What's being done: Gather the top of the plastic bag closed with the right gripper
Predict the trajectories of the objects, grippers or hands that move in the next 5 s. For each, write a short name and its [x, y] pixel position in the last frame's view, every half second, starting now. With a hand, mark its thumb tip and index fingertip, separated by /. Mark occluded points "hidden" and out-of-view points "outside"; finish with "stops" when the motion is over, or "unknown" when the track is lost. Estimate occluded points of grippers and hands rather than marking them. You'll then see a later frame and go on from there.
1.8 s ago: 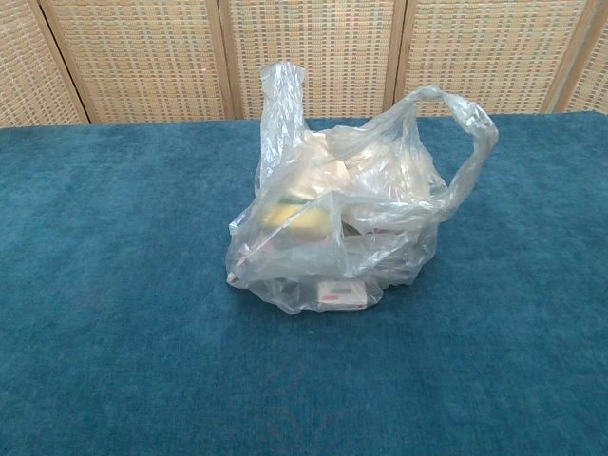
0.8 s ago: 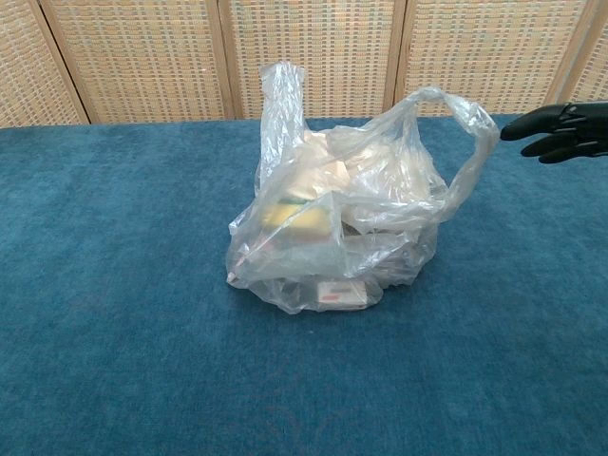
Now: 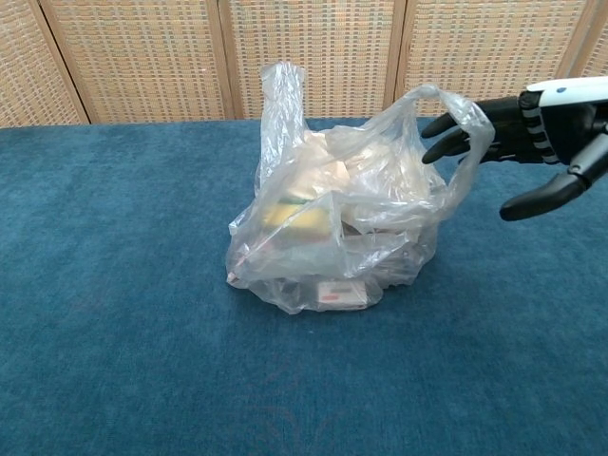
translucent plastic bag with items: [344, 202] [342, 200] [340, 199] [341, 196] [343, 196] [345, 198] [344, 198] [342, 195] [344, 185] [339, 174] [337, 172]
right robot hand: [502, 213]/[423, 134] [449, 162]/[382, 121] [425, 90]/[364, 95] [422, 75]/[379, 89] [433, 81]/[393, 97] [495, 111]/[442, 114] [463, 93]/[418, 111] [408, 53]/[378, 92] [390, 11]/[360, 38] [367, 0]/[334, 6] [331, 0]/[298, 0]

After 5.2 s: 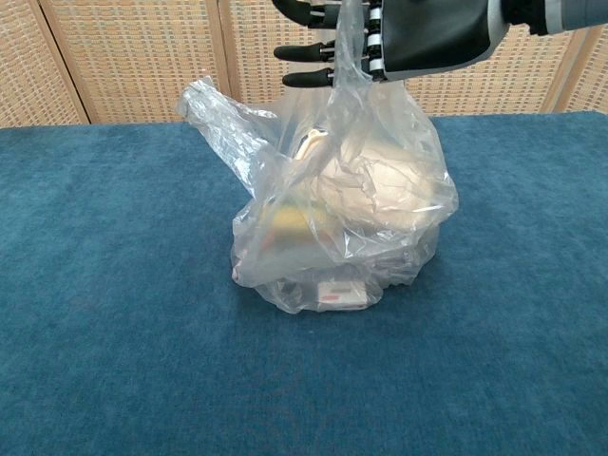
translucent plastic bag with items: [337, 173] [336, 173] [338, 173] [342, 175] [346, 173] [348, 174] [348, 175] [350, 179] [338, 169] [328, 159] [329, 162]
right robot hand: [315, 0]/[282, 0] [304, 0]/[270, 0] [365, 0]/[332, 0] [432, 0]/[397, 17] [462, 0]/[425, 9] [462, 0]/[423, 27] [461, 0]/[421, 36] [463, 3]/[423, 48] [463, 0]/[433, 42] [451, 0]/[425, 6] [430, 0]/[398, 14]
left robot hand: outside outside outside outside [132, 133]/[173, 20] [210, 108]/[260, 10] [241, 120]/[305, 62] [269, 108]/[310, 75] [264, 39]/[284, 14] outside outside

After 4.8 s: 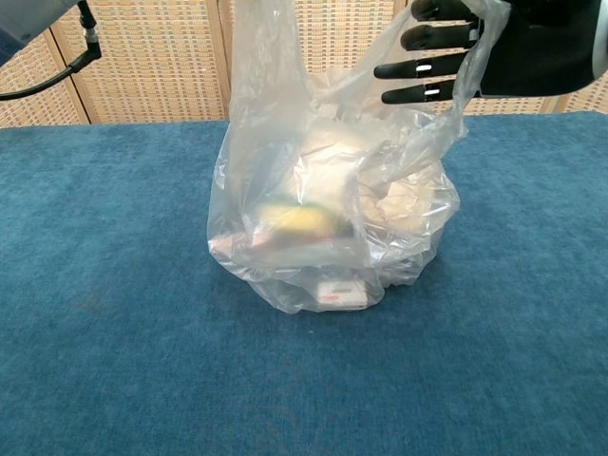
translucent plastic bag with items: [329, 160] [331, 166] [335, 168] [338, 169] [341, 169] [342, 168] [342, 166] [344, 163] stops
right robot hand: [437, 0]/[412, 10] [417, 0]/[371, 23] [407, 0]/[341, 30] [407, 0]/[330, 23] [407, 0]/[324, 16] [412, 0]/[327, 18] [416, 0]/[343, 9] [419, 0]/[352, 2] [425, 0]/[362, 0] [434, 0]/[375, 1] [441, 0]/[386, 0]
left robot hand: outside outside outside outside outside outside outside outside [364, 15]/[391, 0] [360, 18]/[387, 0] [332, 16]/[358, 0]

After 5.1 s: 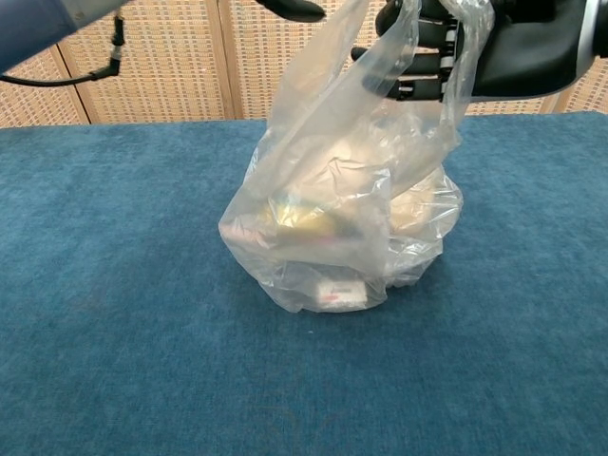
translucent plastic bag with items: [348, 161] [346, 159] [347, 157] [354, 155] [366, 155] [370, 156] [367, 157] [368, 159] [370, 160] [370, 159] [372, 148]
right robot hand: [443, 0]/[388, 0] [434, 0]/[380, 0] [418, 0]/[368, 0] [411, 0]/[365, 0] [409, 0]/[366, 0] outside outside outside outside outside outside
left robot hand: [324, 14]/[350, 0] [227, 8]/[255, 0] [142, 13]/[172, 0] [81, 28]/[111, 0] outside outside outside outside outside outside outside

